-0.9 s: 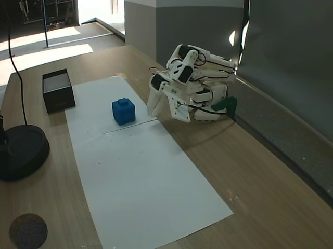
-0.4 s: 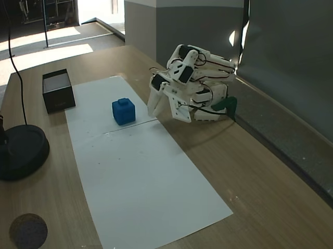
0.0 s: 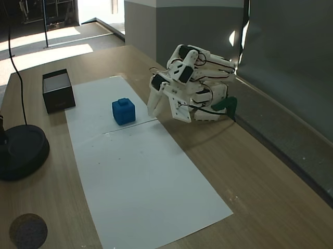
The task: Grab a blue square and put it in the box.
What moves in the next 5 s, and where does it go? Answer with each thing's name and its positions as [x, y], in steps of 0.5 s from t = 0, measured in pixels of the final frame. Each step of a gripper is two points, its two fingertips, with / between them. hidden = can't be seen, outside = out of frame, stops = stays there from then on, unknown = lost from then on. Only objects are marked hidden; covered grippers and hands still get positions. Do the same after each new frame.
blue cube: [124, 112] [124, 112] [125, 111] [125, 111] [126, 111] [85, 68] [62, 57] hidden hidden hidden hidden
gripper: [151, 117]/[151, 117] [122, 88]/[112, 72] [135, 93]/[109, 83] [141, 105]/[113, 112] [134, 113]/[121, 116] [93, 82]/[80, 78] [59, 57]/[49, 50] [62, 77]/[52, 71] [64, 80]/[55, 75] [65, 81]/[55, 75] [65, 80]/[49, 70]

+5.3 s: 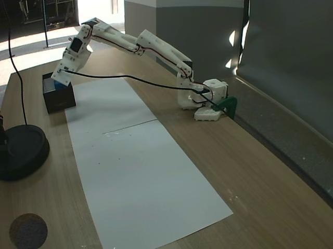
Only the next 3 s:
gripper: [66, 78]/[65, 76] [68, 34]/[68, 33] [103, 30]/[102, 29] [132, 45]/[131, 45] [140, 53]/[140, 53] [132, 102]/[132, 102] [147, 112]/[147, 112]

